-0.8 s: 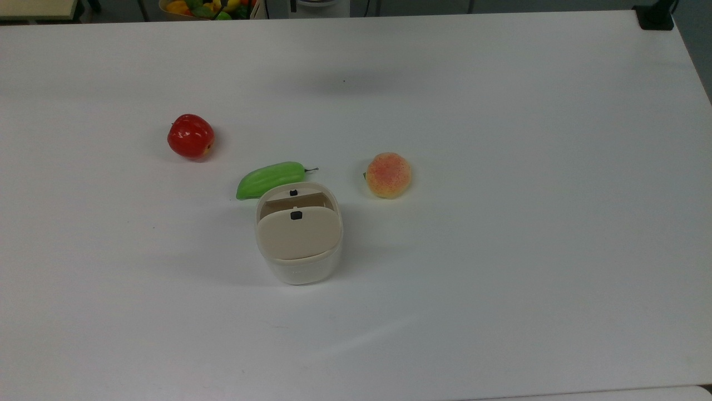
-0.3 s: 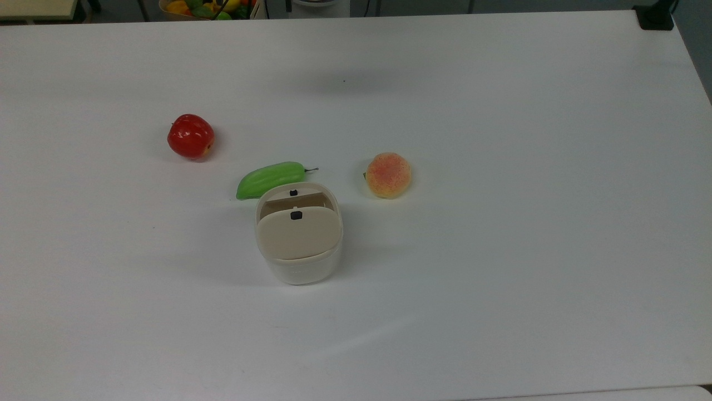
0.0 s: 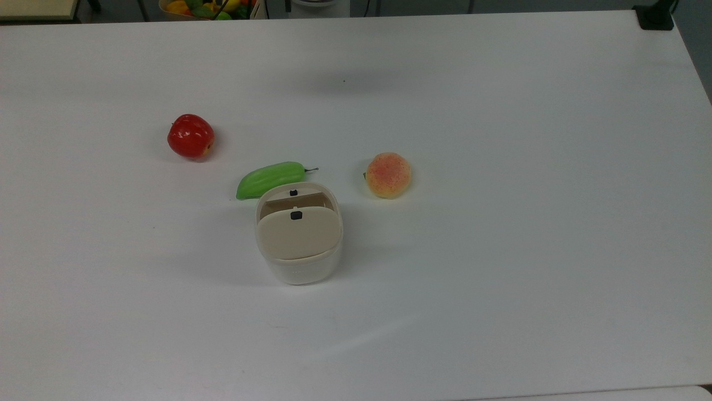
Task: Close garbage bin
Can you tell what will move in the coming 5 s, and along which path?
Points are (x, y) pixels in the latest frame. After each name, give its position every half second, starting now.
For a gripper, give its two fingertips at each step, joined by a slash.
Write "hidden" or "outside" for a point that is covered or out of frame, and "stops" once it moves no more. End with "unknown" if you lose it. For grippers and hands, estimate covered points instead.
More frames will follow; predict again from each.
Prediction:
gripper: (224, 4)/(287, 10) (228, 7)/(284, 12) (255, 16)/(259, 16) (255, 33)/(255, 33) (249, 93)/(250, 93) (261, 167)/(262, 167) (292, 206)/(292, 206) (294, 221)/(295, 221) (296, 224)/(296, 224) (298, 221)/(299, 221) (298, 199)/(299, 199)

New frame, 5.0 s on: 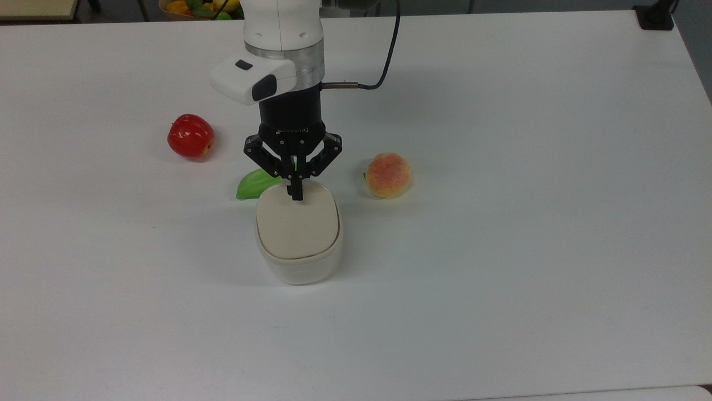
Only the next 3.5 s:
gripper: (298, 198)/(299, 198) (296, 196)/(297, 196) (298, 199)/(298, 199) (298, 201)/(299, 201) (298, 201)/(299, 201) (298, 201)/(298, 201) (295, 154)/(296, 154) (287, 68)/(288, 68)

